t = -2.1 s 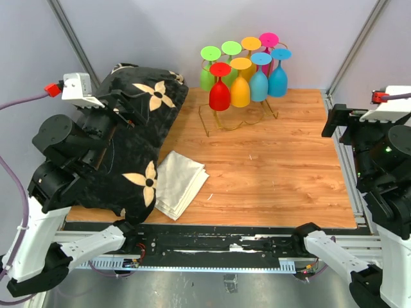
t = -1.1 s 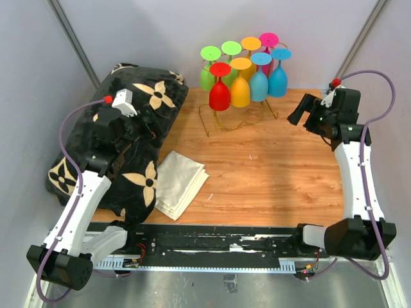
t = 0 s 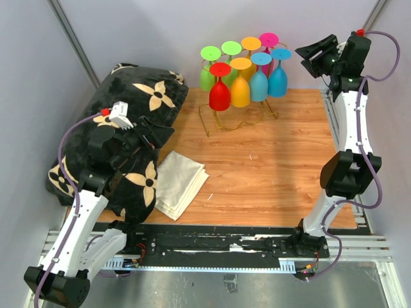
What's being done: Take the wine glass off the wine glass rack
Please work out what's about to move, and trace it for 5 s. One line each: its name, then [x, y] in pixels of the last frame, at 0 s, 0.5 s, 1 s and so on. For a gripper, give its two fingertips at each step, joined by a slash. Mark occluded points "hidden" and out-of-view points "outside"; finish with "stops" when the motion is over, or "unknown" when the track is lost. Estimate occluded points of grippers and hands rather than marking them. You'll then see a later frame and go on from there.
blue wine glass: [278, 76] [278, 76] [278, 76] [278, 76] [279, 75] [283, 72] [284, 71] [286, 72] [292, 75] [293, 96] [278, 130]
robot's left gripper: [158, 132]/[173, 129] [157, 132]/[172, 129] [156, 132]/[171, 129] [157, 133]/[172, 130] [157, 134]/[172, 130] [158, 135]/[173, 131] [158, 135]/[173, 131] [157, 135]/[173, 131] [156, 134]/[171, 130] [162, 136]/[174, 131] [171, 139]/[180, 134]
robot's right gripper: [297, 50]/[302, 61] [296, 44]/[300, 54] [291, 52]/[294, 59] [287, 54]/[289, 58] [288, 54]/[288, 56] [289, 51]/[289, 52] [289, 53]/[289, 54] [290, 53]/[291, 54] [293, 54]/[293, 55] [295, 82]/[295, 82] [281, 118]/[281, 119]

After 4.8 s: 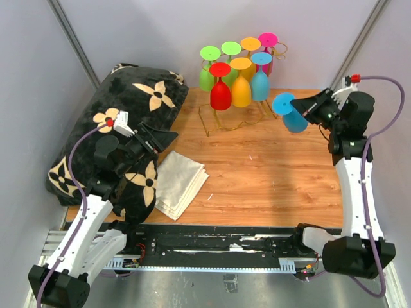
blue wine glass: [292, 115] [264, 146] [244, 155] [239, 151] [236, 150] [236, 151] [230, 148] [215, 161] [224, 175] [227, 175] [228, 175]
robot's left gripper: [165, 138]/[176, 133] [183, 147]/[192, 142] [215, 161]/[224, 160] [230, 163]/[234, 163] [235, 160]/[235, 160] [234, 161]/[235, 161] [235, 163]/[235, 163] [212, 189]/[212, 190] [212, 204]/[212, 204] stops
robot's right gripper: [291, 101]/[292, 102] [264, 135]/[264, 135] [244, 148]/[244, 148] [242, 146]/[243, 146] [241, 148]/[241, 148] [242, 152]/[242, 152] [242, 151]/[248, 144] [262, 132]/[280, 134] [250, 142]/[256, 142] [244, 159]/[247, 156] [239, 162]/[239, 159]

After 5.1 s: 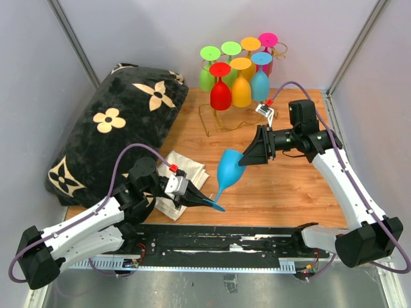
blue wine glass: [228, 175] [229, 176] [231, 178] [234, 174] [249, 159] [284, 147] [288, 146] [282, 140] stops
robot's left gripper: [213, 204]/[212, 205] [212, 204]/[212, 205] [212, 204]/[212, 205] [213, 194]/[212, 202] [197, 156]/[208, 181] [183, 150]/[202, 159] [186, 156]/[204, 162] [185, 161]/[203, 164] [183, 161]/[201, 164] [183, 164]/[201, 167] [182, 162]/[202, 163]
robot's right gripper: [238, 163]/[239, 159] [237, 163]/[237, 160] [237, 163]/[237, 163] [238, 163]/[238, 162] [249, 152]/[250, 152] [283, 144]/[283, 144] [282, 139]/[282, 139] [274, 132]/[274, 132] [272, 130]/[275, 130] [271, 125]/[276, 125] [274, 117]/[283, 117]

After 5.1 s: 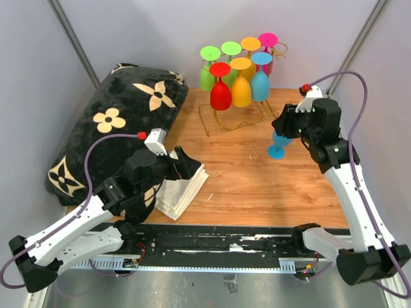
robot's left gripper: [180, 161]/[200, 162] [176, 166]/[193, 166] [178, 167]/[196, 168] [177, 167]/[196, 171] [172, 163]/[193, 165] [166, 163]/[186, 162] stops
robot's right gripper: [273, 122]/[282, 122] [265, 152]/[275, 151] [260, 154]/[269, 155] [256, 111]/[265, 116] [262, 94]/[273, 100] [271, 82]/[280, 90] [266, 64]/[272, 73] [268, 52]/[273, 59] [269, 56]/[273, 62] [269, 57]/[271, 59] [270, 55]/[270, 56]

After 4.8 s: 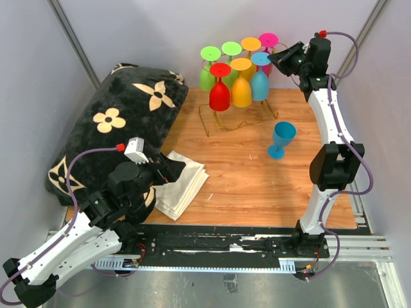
light blue wine glass: [259, 79] [266, 73] [266, 81] [265, 100] [257, 127] [246, 157] [247, 170] [246, 172] [238, 167] [231, 160] [231, 160]
robot's left gripper: [166, 165]/[184, 162] [164, 165]/[182, 162] [162, 166]/[180, 163] [161, 166]/[179, 163] [159, 148]/[178, 144] [173, 148]/[189, 149] [192, 150]/[205, 153] [200, 161]/[210, 165] [198, 170]/[206, 172] [208, 168]/[216, 169] [225, 167]/[227, 169]
robot's right gripper: [269, 57]/[270, 58] [272, 51]/[272, 51] [272, 59]/[272, 59] [274, 76]/[274, 76] [267, 110]/[267, 110] [246, 149]/[247, 149] [248, 160]/[248, 160] [247, 161]/[247, 161] [235, 161]/[235, 161] [231, 151]/[231, 151] [233, 154]/[233, 154]

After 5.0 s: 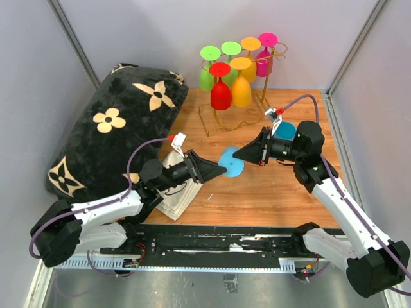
light blue wine glass: [231, 160] [232, 162] [212, 160] [205, 167] [209, 174] [210, 181] [212, 187] [214, 192] [217, 194] [218, 193] [224, 182]
robot's left gripper: [225, 167]/[226, 169] [232, 176]/[232, 176] [215, 180]/[215, 180] [205, 193]/[205, 194] [204, 204]/[204, 205] [199, 213]/[199, 214] [199, 217]/[199, 218] [199, 222]/[198, 223] [200, 223]/[200, 224] [200, 222]/[200, 223] [200, 195]/[200, 223]
robot's right gripper: [233, 154]/[233, 154] [234, 160]/[235, 158] [243, 160]/[255, 150] [242, 159]/[257, 154] [241, 160]/[254, 155] [238, 163]/[250, 158] [235, 164]/[242, 157] [226, 169]/[228, 165] [225, 181]/[224, 179] [225, 181]/[225, 180] [230, 175]/[230, 175]

